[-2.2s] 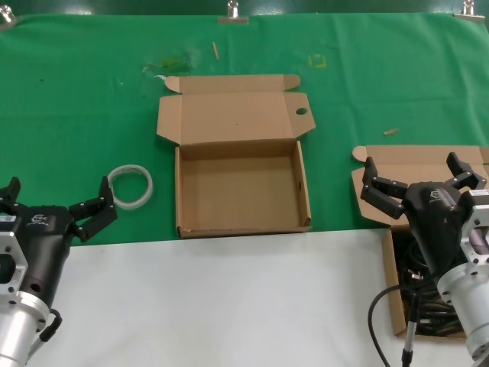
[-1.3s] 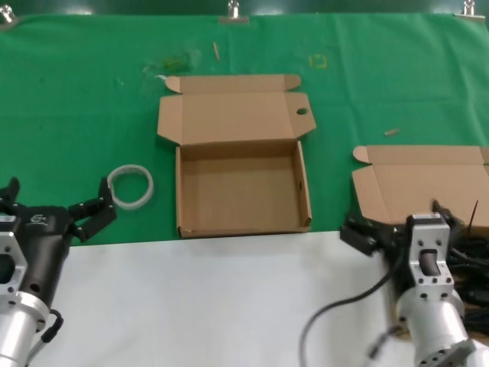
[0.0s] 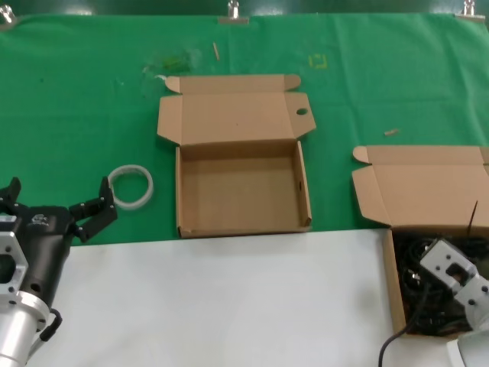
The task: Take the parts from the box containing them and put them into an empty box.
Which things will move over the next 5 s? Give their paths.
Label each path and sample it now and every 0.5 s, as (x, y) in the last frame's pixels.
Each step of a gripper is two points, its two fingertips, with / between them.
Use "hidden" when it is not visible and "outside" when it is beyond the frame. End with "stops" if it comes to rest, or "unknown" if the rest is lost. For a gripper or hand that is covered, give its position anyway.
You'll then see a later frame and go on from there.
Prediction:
bundled black power cord: (458, 252) (458, 252) (458, 252) (458, 252) (461, 251) (464, 246) (428, 214) (362, 187) (286, 181) (251, 184) (251, 187)
robot's right gripper: (447, 285)/outside (451, 281)/outside (449, 280)/outside (447, 272)/(482, 232) (457, 268)/(473, 250) (461, 260)/(469, 252) (445, 227)/(452, 219) (349, 181)/(354, 172) (278, 185)/(282, 176) (246, 185)/(250, 176) (243, 188)/(247, 178)

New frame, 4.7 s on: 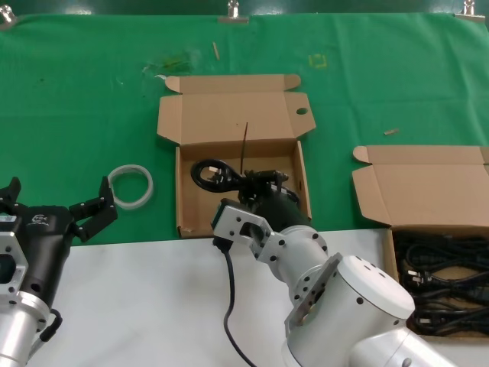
bundled black power cord: (244, 184) (256, 188) (231, 199) (212, 208) stops
robot's right gripper: (241, 186)/(246, 177) (244, 189)/(250, 176) (242, 197)/(255, 170) (246, 193)/(283, 147) (265, 172)/(328, 130) (293, 156)/(369, 128) (325, 150)/(405, 135) (356, 156)/(436, 153) (365, 161)/(443, 160) stops

